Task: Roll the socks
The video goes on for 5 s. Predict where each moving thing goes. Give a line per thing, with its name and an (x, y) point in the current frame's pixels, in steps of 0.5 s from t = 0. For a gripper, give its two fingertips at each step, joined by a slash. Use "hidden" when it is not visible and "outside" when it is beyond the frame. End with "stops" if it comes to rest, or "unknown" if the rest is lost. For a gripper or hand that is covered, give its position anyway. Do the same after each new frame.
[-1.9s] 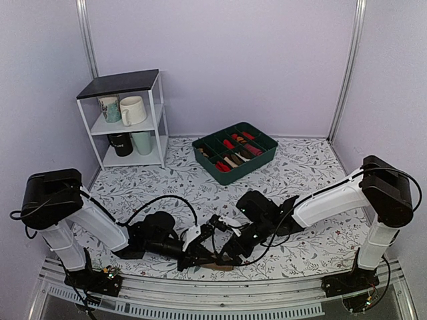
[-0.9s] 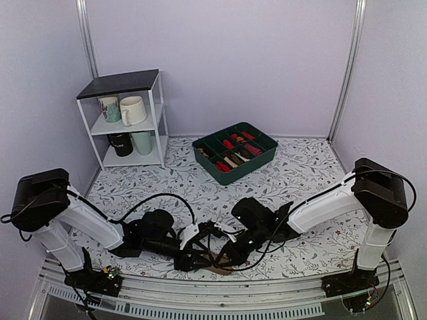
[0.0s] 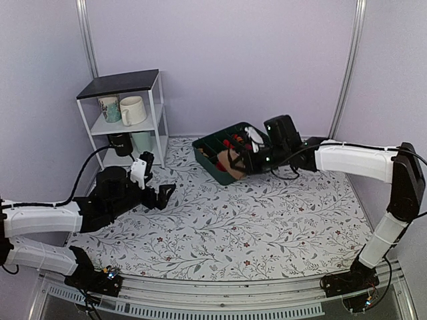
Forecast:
rolled tan sock: (231, 164) (228, 141) (231, 149) (233, 163) (229, 166) (225, 168) (220, 171) (222, 172) (236, 162) (257, 150) (271, 149)
green divided organizer bin: (235, 152) (235, 152) (235, 152) (234, 159) (237, 169) (240, 179) (242, 186) stops
robot's left gripper: (152, 175)/(175, 186) (162, 157)/(185, 168) (163, 159)/(186, 171) (161, 161)/(183, 173) (160, 164)/(182, 178) (163, 164)/(184, 178) (160, 165)/(182, 179) (160, 168)/(182, 182) (163, 168)/(185, 180) (169, 156)/(192, 165) (166, 150)/(188, 156)
robot's right gripper: (233, 165)/(235, 164) (230, 141)/(232, 141) (232, 150)/(234, 150) (236, 169)/(238, 168) (243, 196)/(245, 195) (235, 169)/(238, 169) (221, 176)/(223, 175) (220, 179)/(222, 178) (243, 144)/(245, 144) (259, 150)/(261, 149) (273, 150)/(275, 150)

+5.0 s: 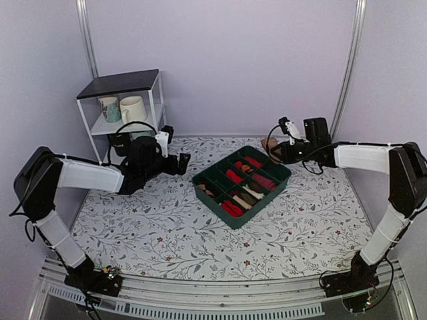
rolled tan sock: (272, 149) (268, 154) (272, 149) (282, 162) (284, 172) (279, 152) (229, 155) (206, 171) (209, 176) (212, 179) (212, 182)
robot's left gripper: (166, 150)/(188, 156) (165, 144)/(187, 146) (172, 154)/(193, 159) (181, 173)/(202, 175) (178, 182)/(199, 186) (171, 171)/(194, 176) (157, 165)/(182, 170) (146, 170)/(169, 176) (146, 172)/(168, 179) (146, 172)/(168, 180) (148, 173)/(170, 182)
robot's right gripper: (273, 150)/(275, 150) (269, 153)/(271, 153) (272, 143)/(273, 143) (280, 161)/(281, 161) (284, 181)/(286, 181) (280, 153)/(282, 153) (227, 153)/(229, 153) (202, 172)/(204, 172) (209, 172)/(211, 173) (211, 183)/(214, 182) (211, 186)/(214, 186)

